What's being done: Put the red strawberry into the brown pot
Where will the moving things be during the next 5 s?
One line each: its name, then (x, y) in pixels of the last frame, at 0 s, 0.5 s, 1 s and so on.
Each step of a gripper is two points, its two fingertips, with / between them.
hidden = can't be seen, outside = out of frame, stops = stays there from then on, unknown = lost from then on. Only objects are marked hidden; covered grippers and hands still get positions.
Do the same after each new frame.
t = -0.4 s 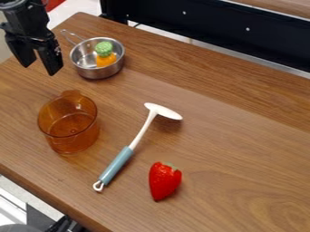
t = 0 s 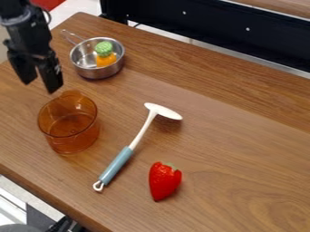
red strawberry: (164, 181) (164, 181) (164, 181) (164, 181) (164, 181) (163, 181) (156, 168) (120, 123) (97, 107) (83, 104) (72, 107)
black robot gripper: (28, 82)/(53, 91) (60, 103)/(88, 114) (91, 123)/(123, 136) (123, 143)/(157, 159) (137, 162)/(171, 180) (145, 179)/(177, 198) (139, 169)/(169, 186) (106, 126)/(134, 138) (85, 111)/(111, 121) (70, 108)/(95, 117) (61, 107)/(85, 116)

